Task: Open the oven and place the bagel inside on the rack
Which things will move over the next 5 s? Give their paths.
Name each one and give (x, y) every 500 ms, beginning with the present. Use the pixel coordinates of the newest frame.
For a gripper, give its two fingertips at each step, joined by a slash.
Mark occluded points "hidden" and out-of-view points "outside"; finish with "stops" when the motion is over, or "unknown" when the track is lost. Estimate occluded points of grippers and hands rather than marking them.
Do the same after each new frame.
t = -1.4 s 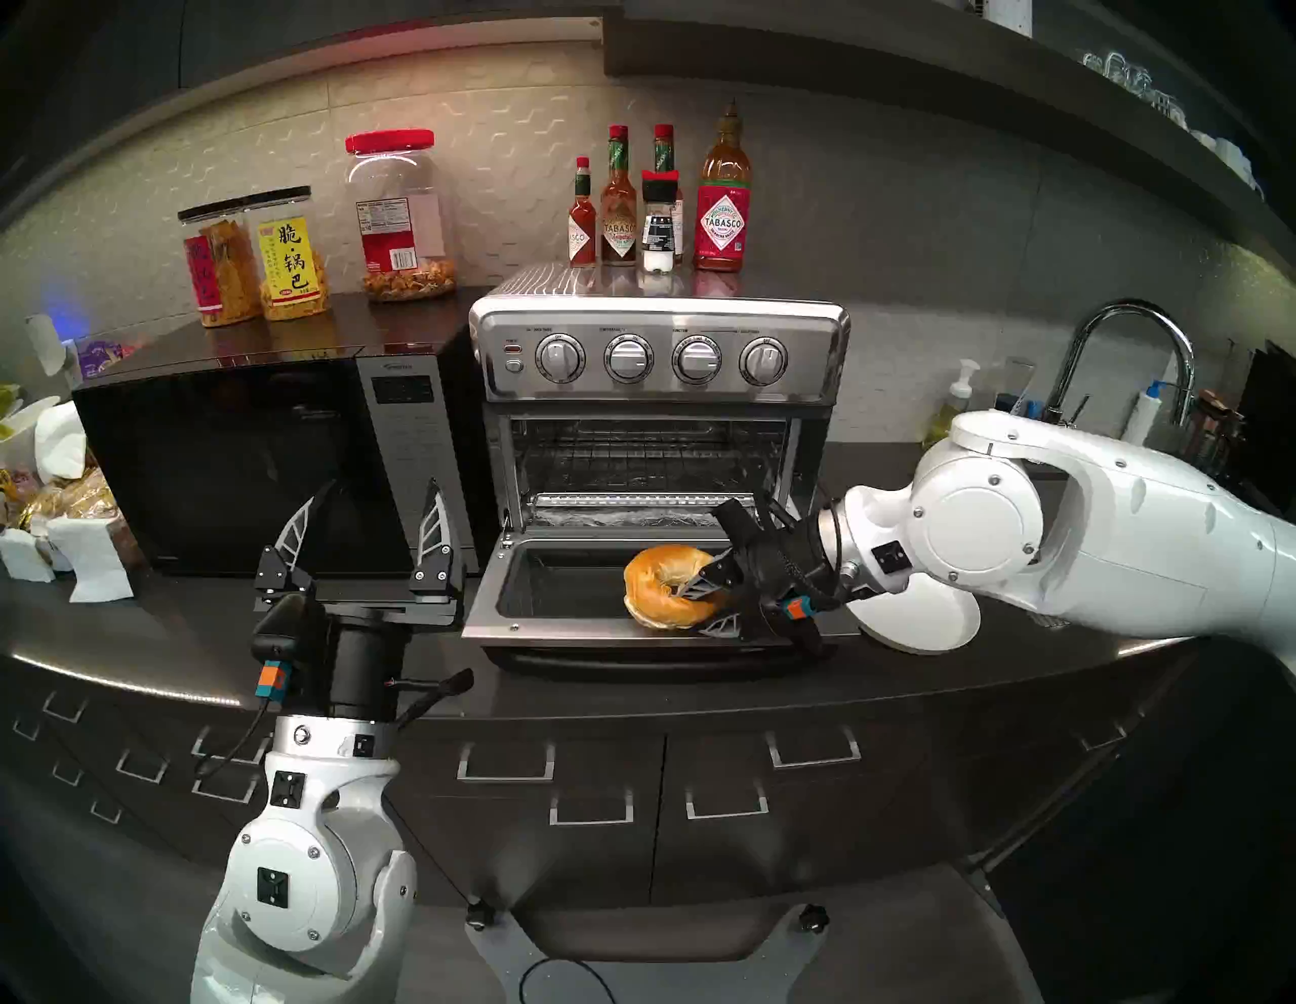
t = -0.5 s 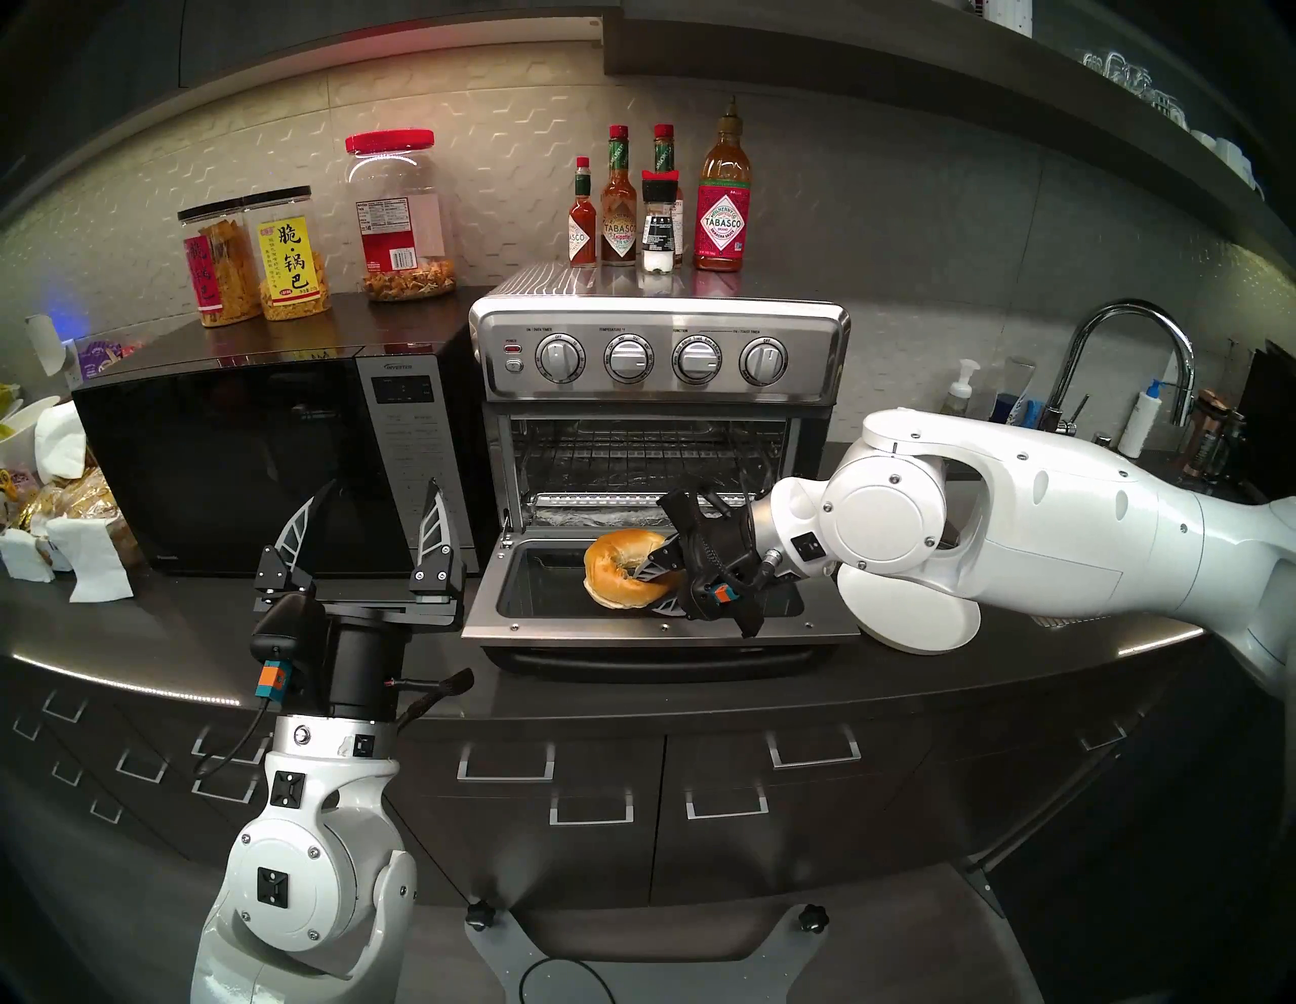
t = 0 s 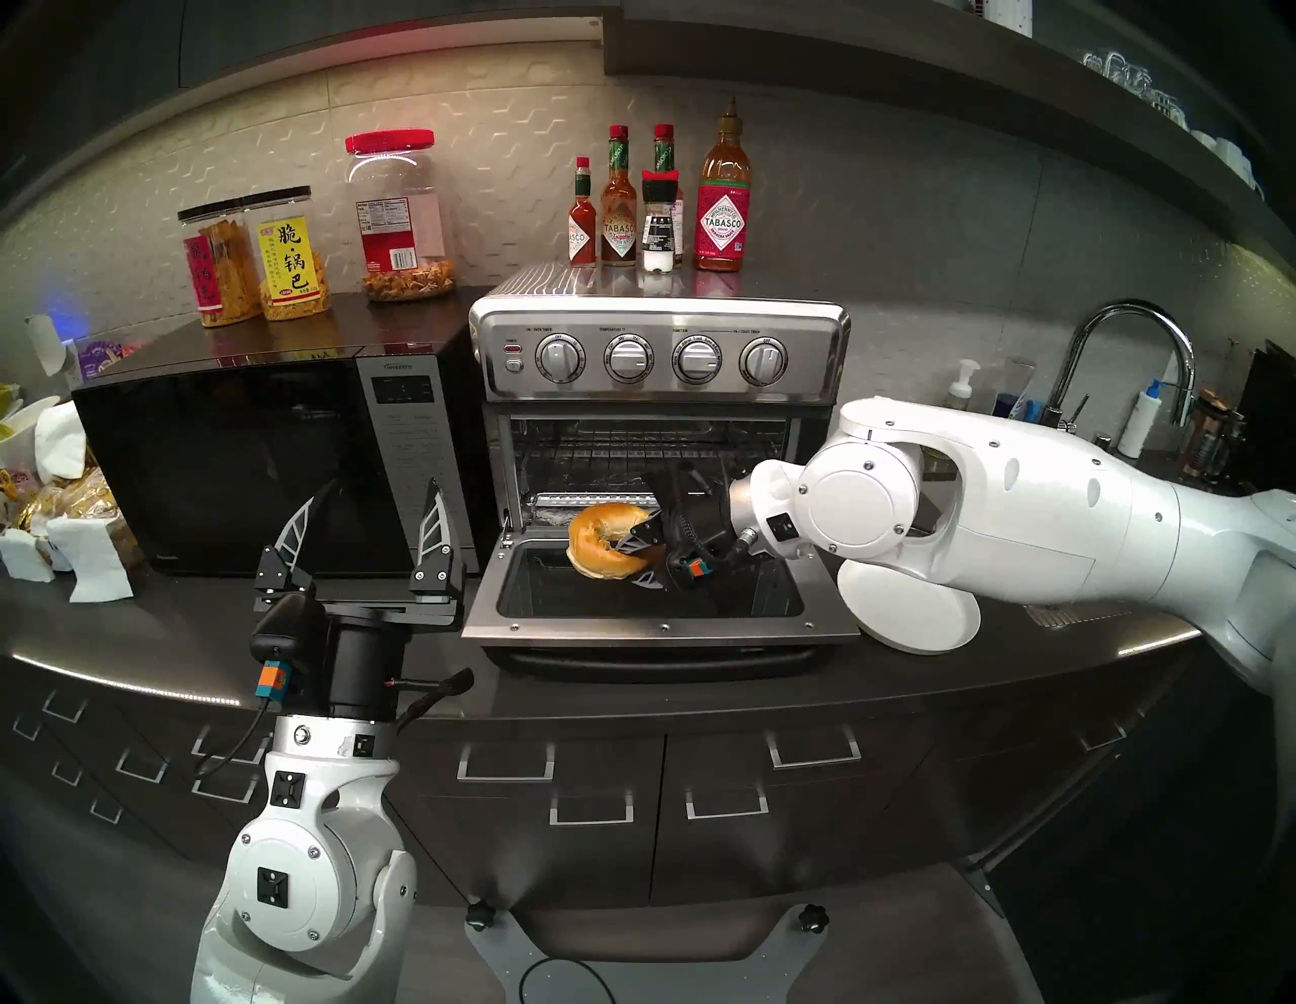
bagel: (612, 540) (612, 524) (613, 508) (613, 497) (612, 488) (612, 479) (611, 474) stops
robot's right gripper: (617, 552)/(629, 573) (615, 532)/(625, 552) (620, 517)/(629, 537) (616, 503)/(624, 523) (614, 496)/(622, 514) (613, 491)/(620, 509) (611, 483)/(618, 500) (609, 474)/(616, 491) (604, 456)/(619, 497) (595, 444)/(614, 504) (619, 450)/(629, 494)

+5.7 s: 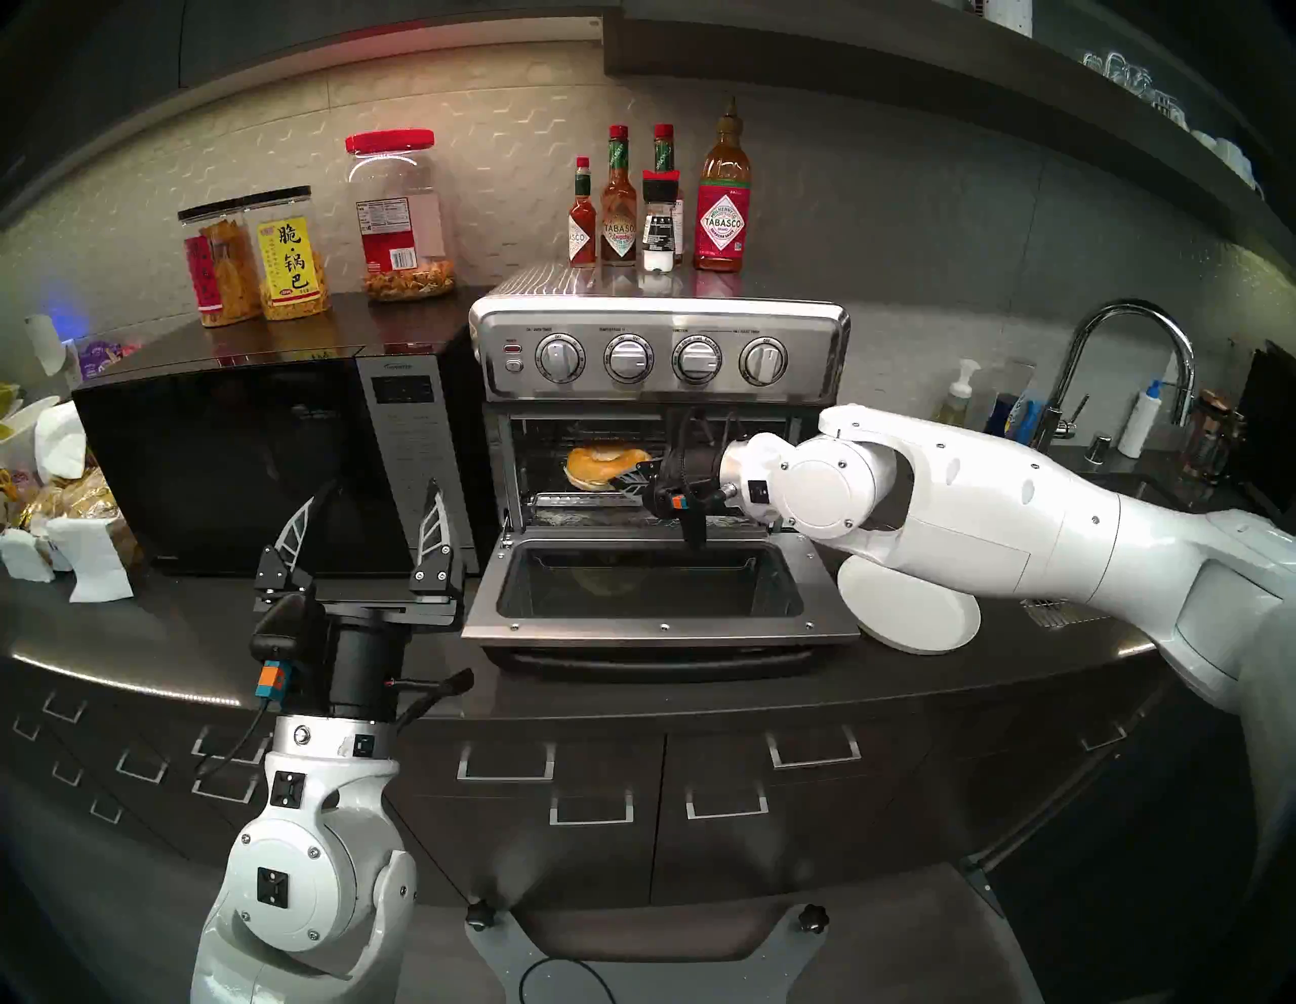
robot's right gripper: (617, 478)/(618, 480) (613, 477)/(614, 479) (608, 473)/(609, 476) (607, 484)/(607, 487) (650, 492)/(650, 494) (654, 542)/(654, 545) (664, 602)/(664, 605) (698, 644)/(698, 647) (701, 699)/(701, 702) (673, 708)/(673, 711) (637, 682)/(637, 684)

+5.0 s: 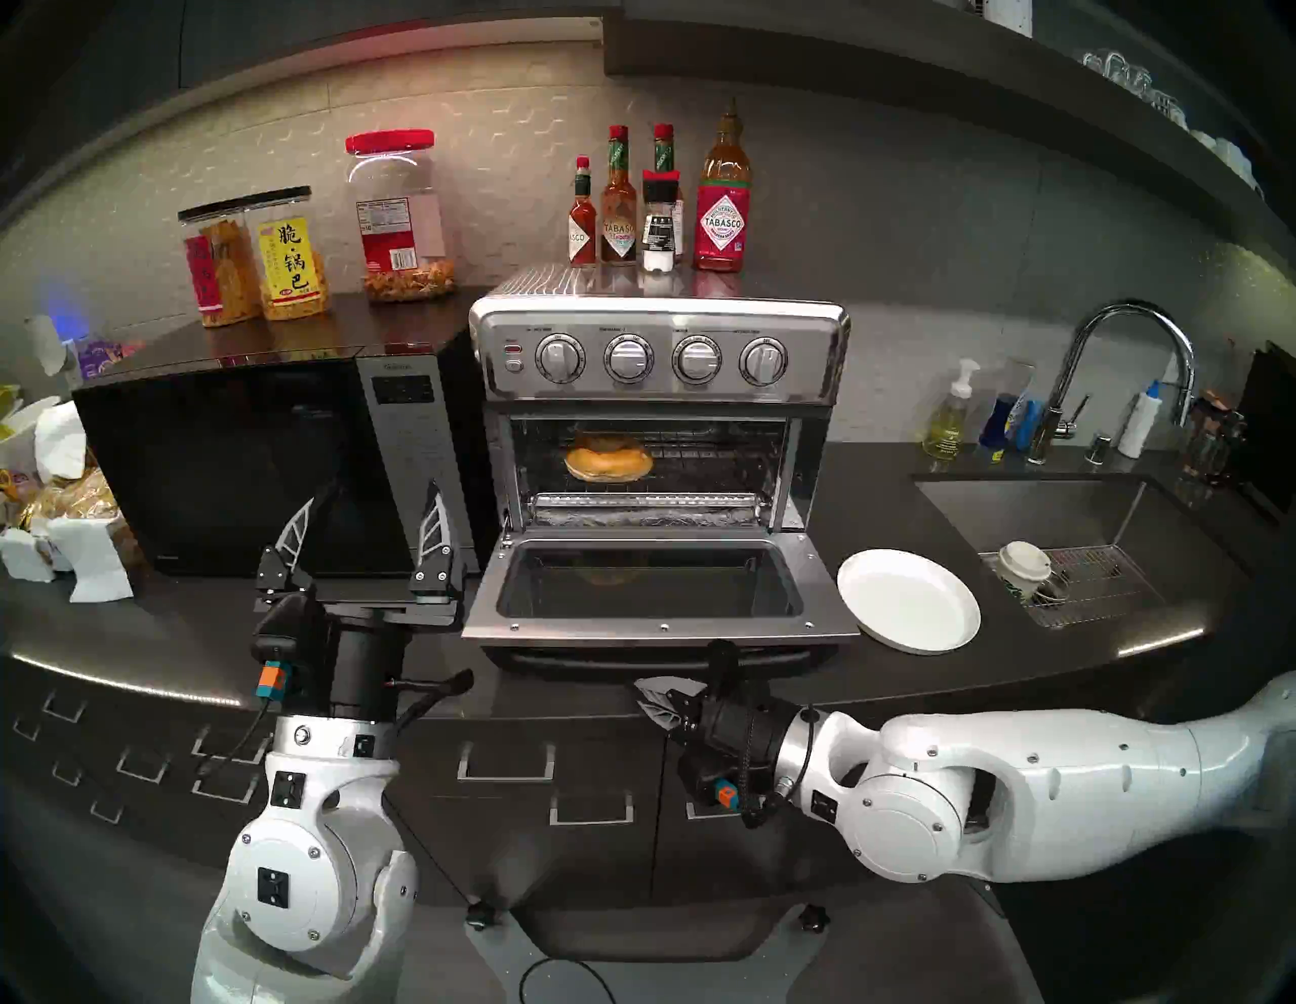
robot's right gripper: (637, 682)/(637, 684) (626, 665)/(626, 667) (627, 649)/(626, 651) (626, 634)/(625, 637) stops

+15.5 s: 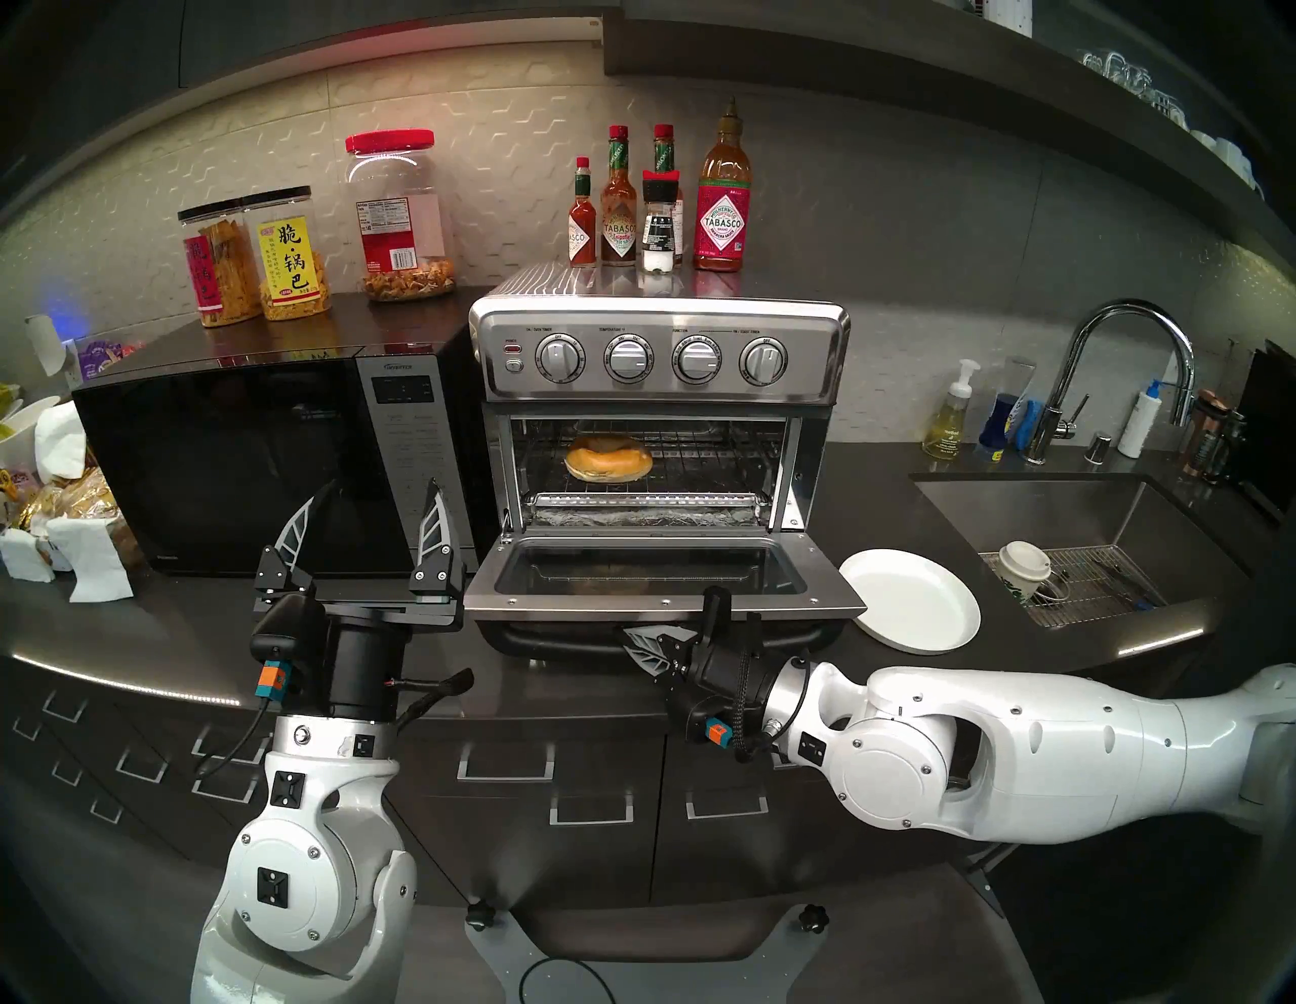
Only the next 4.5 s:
toaster oven door: (658, 579) (655, 585) (652, 591) (651, 579) (656, 549) (654, 504) (650, 478) stops
wooden cutting board: hidden hidden hidden hidden (1258, 484) (1177, 575) hidden hidden (1126, 595) (1126, 595)
robot's right gripper: (624, 629)/(624, 632) (624, 644)/(625, 646) (608, 657)/(609, 660) (596, 644)/(596, 647) (574, 576)/(574, 579) (590, 475)/(590, 478) (641, 407)/(641, 409) (662, 401)/(662, 403) (712, 383)/(712, 385) (771, 391)/(770, 394)

